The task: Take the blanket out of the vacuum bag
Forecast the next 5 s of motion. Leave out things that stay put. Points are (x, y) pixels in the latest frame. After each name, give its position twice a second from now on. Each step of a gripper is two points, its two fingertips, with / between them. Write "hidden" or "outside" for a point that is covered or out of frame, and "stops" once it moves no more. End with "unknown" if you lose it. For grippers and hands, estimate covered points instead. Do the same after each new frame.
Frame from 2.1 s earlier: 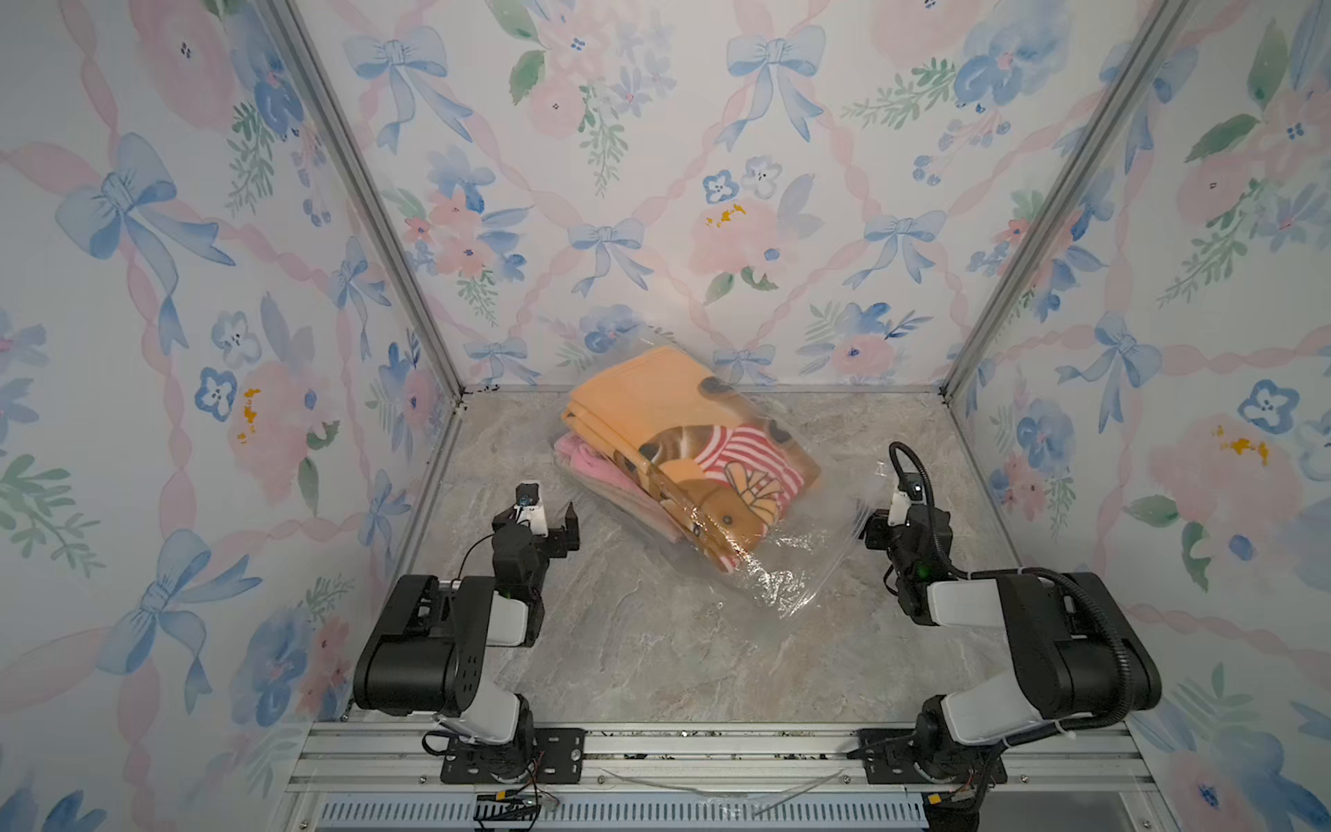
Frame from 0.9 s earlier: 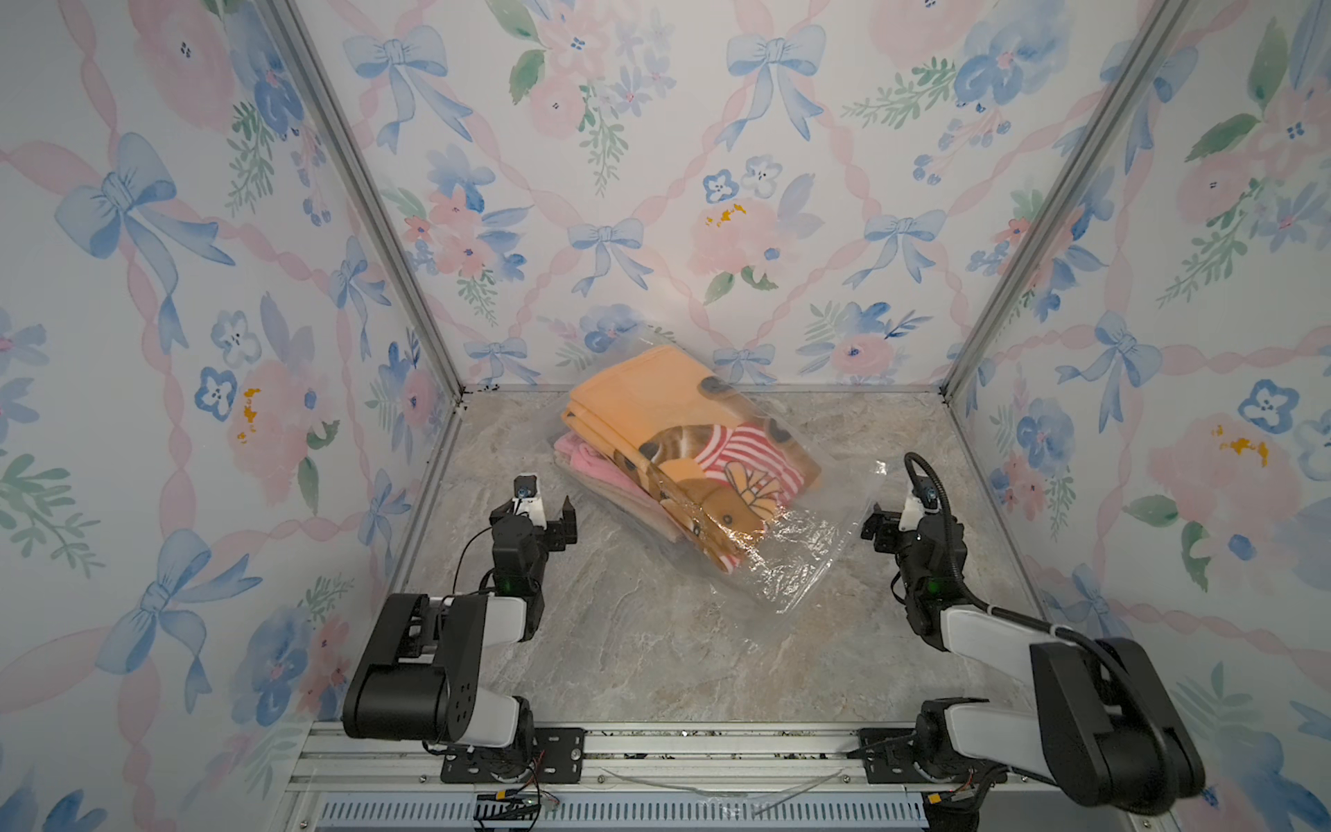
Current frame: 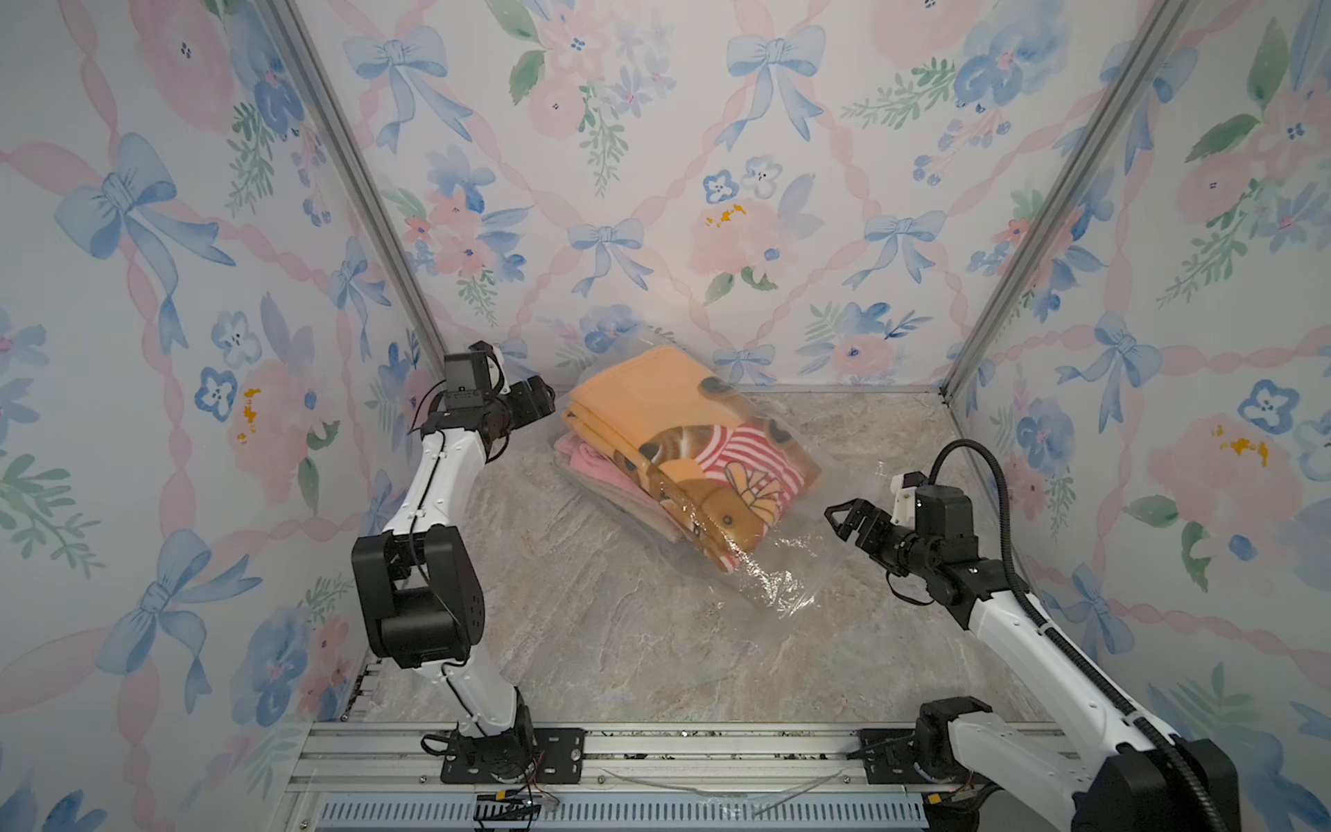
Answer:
clear plastic vacuum bag: (713, 470) (713, 470) (711, 469) (709, 468) (670, 478) (628, 490) stops
orange cartoon-print blanket: (688, 447) (688, 447) (688, 447) (688, 447) (657, 466) (620, 483) stops
pink blanket: (661, 476) (661, 476) (661, 476) (661, 476) (634, 495) (601, 516) stops
robot's left gripper: (516, 410)/(554, 392) (532, 426)/(559, 400) (536, 437)/(559, 406) (552, 419)/(555, 414) (491, 473)/(491, 472) (443, 515)/(464, 484) (570, 453)/(621, 450) (749, 492)/(795, 516) (769, 517)/(799, 545) (787, 484)/(788, 485) (785, 475)/(786, 476)
robot's right gripper: (826, 513)/(862, 538) (820, 520)/(835, 530) (820, 518)/(823, 520) (816, 519)/(819, 521) (771, 500)/(773, 501) (744, 504)/(747, 505) (750, 483)/(754, 483) (819, 488)/(846, 500) (854, 543)/(879, 563) (828, 537)/(851, 552) (768, 528)/(783, 540)

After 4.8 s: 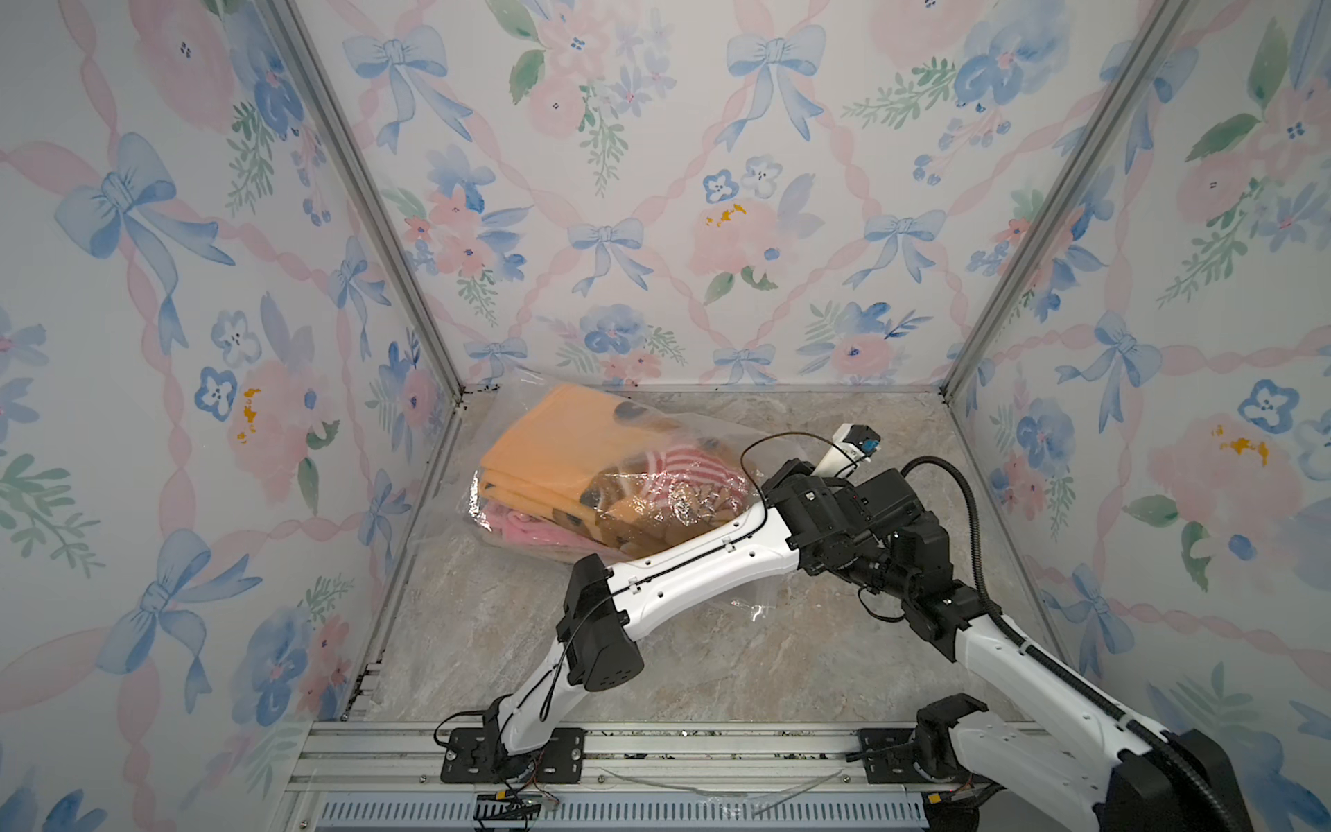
robot's left gripper: (789, 467)/(790, 468) (769, 487)/(770, 488) (757, 484)/(758, 484) (755, 482)/(756, 483) (756, 483)/(757, 484) (727, 464)/(728, 464) (702, 456)/(704, 456) (699, 460)/(701, 460) (701, 460)/(702, 460) (688, 456)/(689, 456) (680, 442)/(681, 442)
robot's right gripper: (791, 533)/(808, 544) (741, 516)/(754, 527) (725, 505)/(738, 518) (715, 500)/(728, 514) (711, 499)/(717, 505) (717, 479)/(718, 480) (749, 492)/(751, 493) (744, 511)/(771, 526) (719, 512)/(743, 526) (723, 502)/(725, 503) (735, 484)/(739, 486)

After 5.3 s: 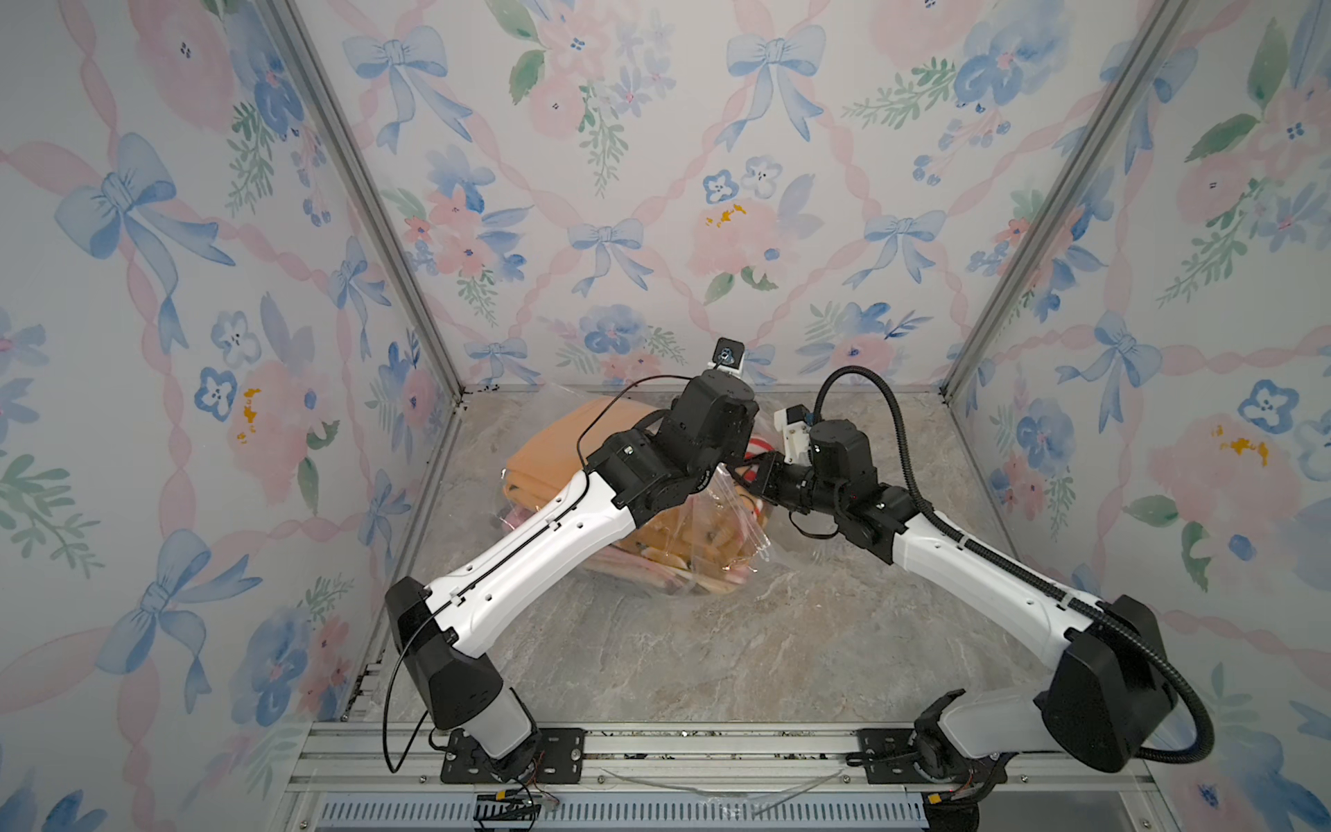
clear plastic vacuum bag: (634, 489) (637, 479) (653, 474) (645, 470) (649, 470) (653, 470) (670, 470) (677, 470) stops
orange cartoon-print blanket: (643, 485) (647, 475) (672, 466) (654, 454) (662, 452) (672, 451) (681, 461) stops
pink blanket: (622, 516) (627, 509) (655, 508) (642, 506) (646, 504) (651, 503) (661, 508) stops
robot's left gripper: (722, 407)/(723, 407) (699, 393)/(700, 393) (681, 428)/(683, 428) (717, 425)/(718, 426) (694, 424)/(695, 424) (679, 417)/(683, 419) (502, 421)/(555, 408) (500, 516)/(536, 489) (480, 527)/(517, 497) (506, 524)/(517, 515) (502, 520)/(503, 519)
robot's right gripper: (729, 470)/(732, 472) (730, 462)/(735, 463) (766, 431)/(771, 434) (730, 400)/(734, 403) (749, 405)/(753, 407) (748, 396)/(750, 399) (770, 426)/(773, 428) stops

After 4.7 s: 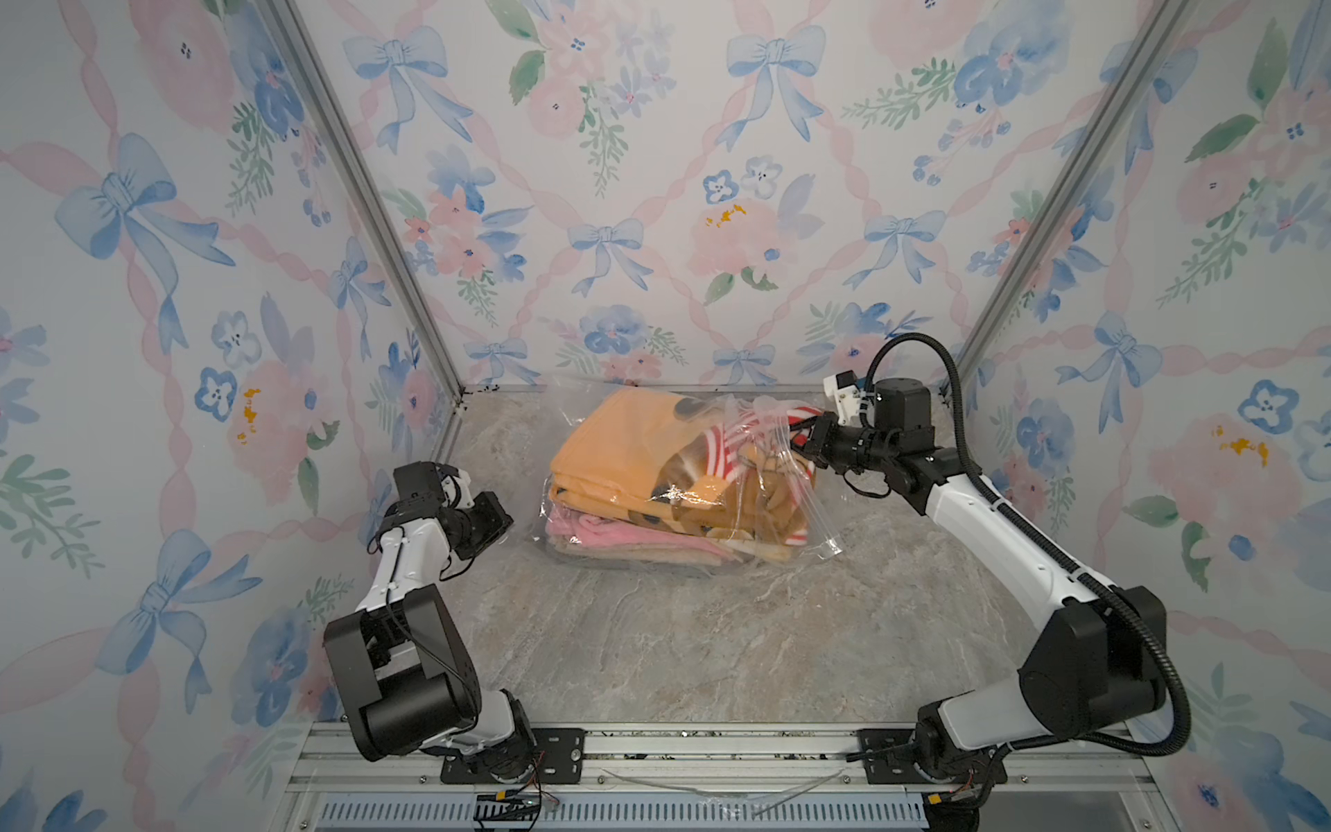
clear plastic vacuum bag: (680, 470) (682, 470) (704, 470) (703, 470) (701, 471) (698, 472) (682, 472) (658, 489) (625, 495) (609, 502) (607, 505)
orange cartoon-print blanket: (684, 466) (688, 466) (708, 464) (705, 462) (703, 461) (700, 460) (692, 460) (706, 461) (791, 473) (873, 480) (932, 433)
yellow plaid blanket: (678, 489) (682, 489) (700, 487) (699, 485) (697, 484) (696, 483) (682, 484) (651, 490) (611, 486) (596, 485) (595, 485)
pink blanket: (663, 510) (667, 510) (685, 508) (686, 508) (685, 508) (683, 508) (670, 508) (635, 513) (596, 514) (580, 517) (578, 518)
robot's left gripper: (511, 521)/(512, 520) (492, 517)/(492, 516) (462, 519)/(462, 518) (506, 506)/(550, 492) (504, 504)/(548, 523) (536, 512)/(556, 527) (519, 507)/(520, 507) (478, 504)/(479, 503) (426, 512)/(427, 511) (378, 510)/(412, 494) (419, 441)/(478, 429)
robot's right gripper: (778, 433)/(780, 436) (782, 433)/(784, 436) (806, 430)/(808, 433) (797, 423)/(800, 426) (791, 419)/(794, 422) (787, 420)/(789, 423) (786, 422)/(788, 425) (797, 424)/(799, 428) (878, 422)/(880, 426) (949, 423)/(950, 428) (992, 366)/(992, 372)

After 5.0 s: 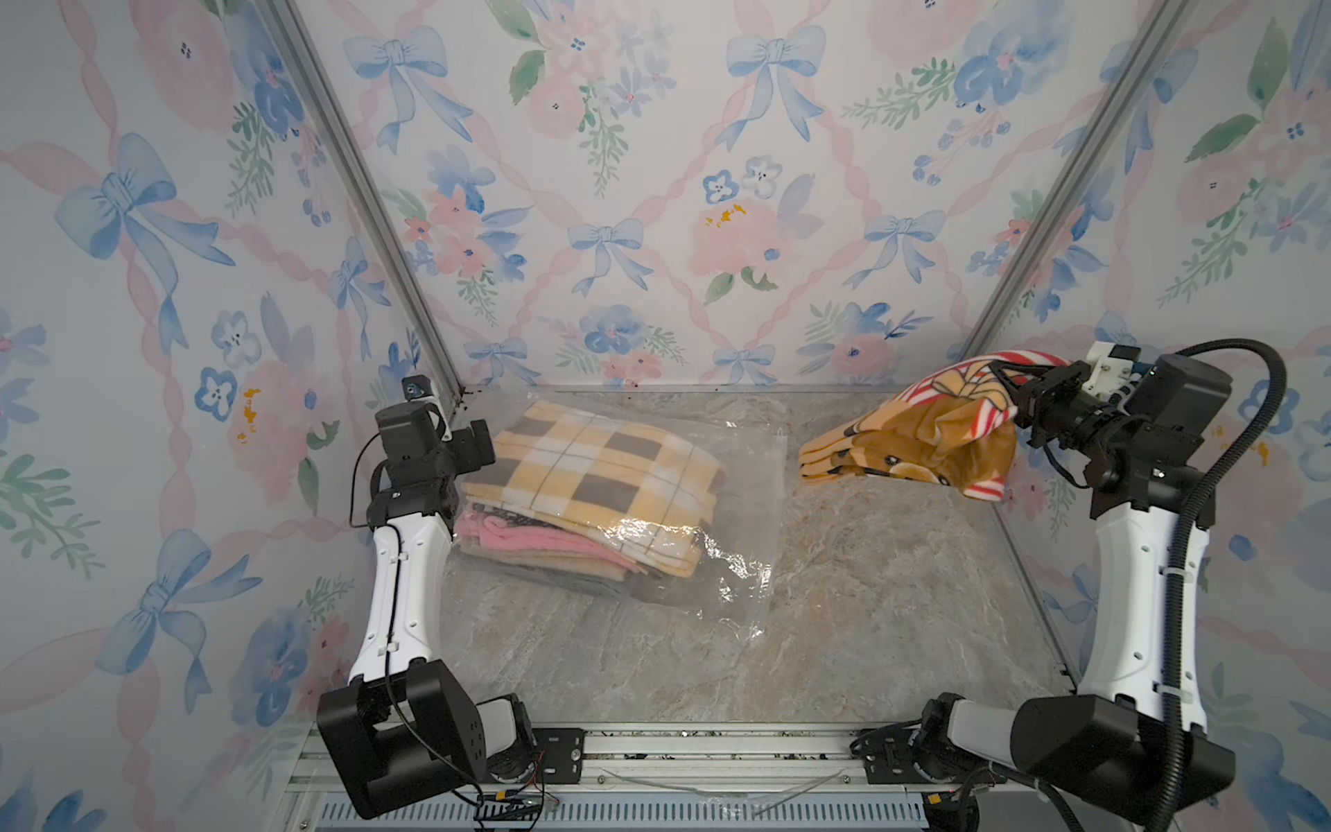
orange cartoon-print blanket: (932, 433) (898, 401) (878, 389) (870, 423) (865, 452) (865, 474) stops
robot's left gripper: (419, 441)/(478, 429) (583, 401)/(632, 420) (631, 418)/(674, 441) (630, 425)/(674, 443) (640, 466)/(685, 476) (664, 468)/(710, 481) (660, 471)/(706, 482) (645, 473)/(692, 483) (645, 474)/(692, 484) (634, 474)/(682, 485) (630, 472)/(679, 482)
robot's right gripper: (992, 366)/(992, 372) (954, 342)/(954, 348) (937, 338)/(938, 344) (919, 434)/(919, 439) (912, 483)/(913, 488) (904, 506)/(924, 542) (891, 489)/(927, 508) (861, 544)/(891, 551) (837, 484)/(879, 487) (806, 503)/(841, 500) (818, 502)/(843, 502)

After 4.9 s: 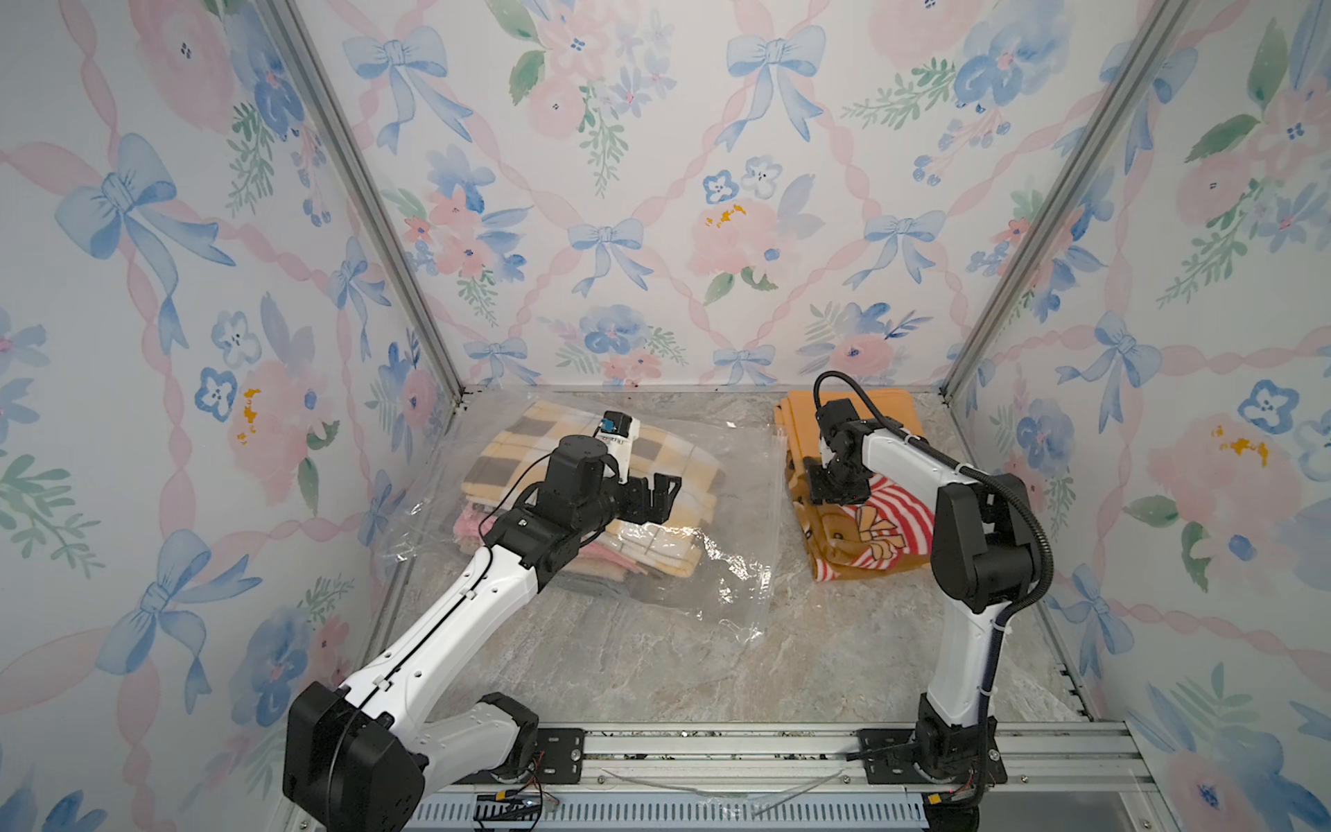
robot's left gripper: (630, 473)/(679, 482) (631, 473)/(680, 483) (676, 477)/(725, 495) (736, 479)/(778, 499) (763, 499)/(799, 525) (760, 496)/(761, 497) (763, 479)/(765, 480) (756, 494)/(757, 494) (758, 502)/(759, 502) (750, 494)/(751, 494) (738, 490)/(740, 490)
robot's right gripper: (814, 502)/(841, 501) (840, 495)/(865, 498) (841, 483)/(885, 489) (836, 523)/(877, 540) (827, 546)/(862, 567) (809, 539)/(843, 558) (767, 512)/(790, 537) (719, 505)/(740, 532) (688, 513)/(705, 535) (677, 504)/(689, 522) (681, 501)/(682, 502)

